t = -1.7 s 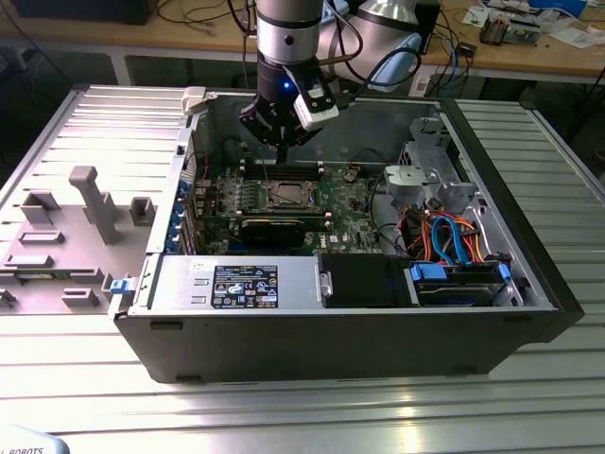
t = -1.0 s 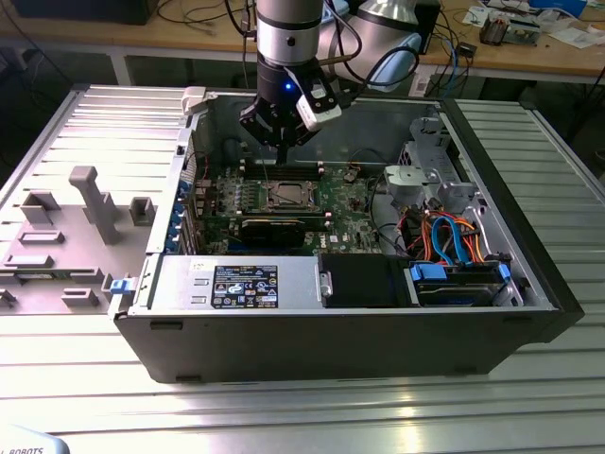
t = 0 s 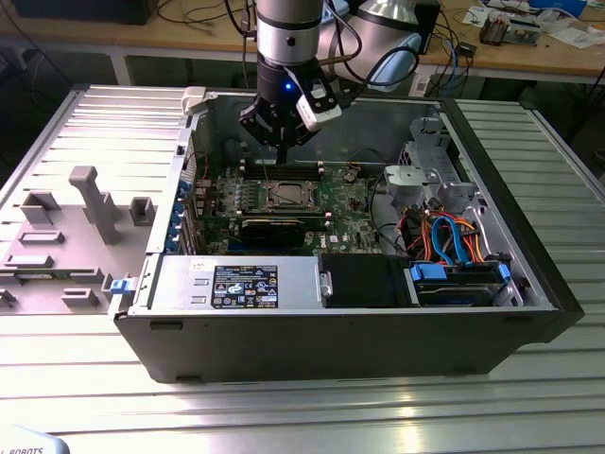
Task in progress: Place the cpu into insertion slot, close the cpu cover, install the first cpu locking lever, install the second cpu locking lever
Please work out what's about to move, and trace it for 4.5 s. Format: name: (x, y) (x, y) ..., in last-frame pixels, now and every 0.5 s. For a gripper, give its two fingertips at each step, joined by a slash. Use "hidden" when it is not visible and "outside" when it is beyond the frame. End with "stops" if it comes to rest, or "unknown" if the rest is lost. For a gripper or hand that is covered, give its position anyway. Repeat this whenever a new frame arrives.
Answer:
gripper: (281, 163)/(281, 163) (280, 164)/(280, 164) (278, 167)/(278, 167) (274, 167)/(274, 167) (271, 167)/(271, 167) (271, 167)/(271, 167) (271, 167)/(270, 167) (269, 167)/(269, 167) (262, 167)/(262, 167) (256, 167)/(255, 167)

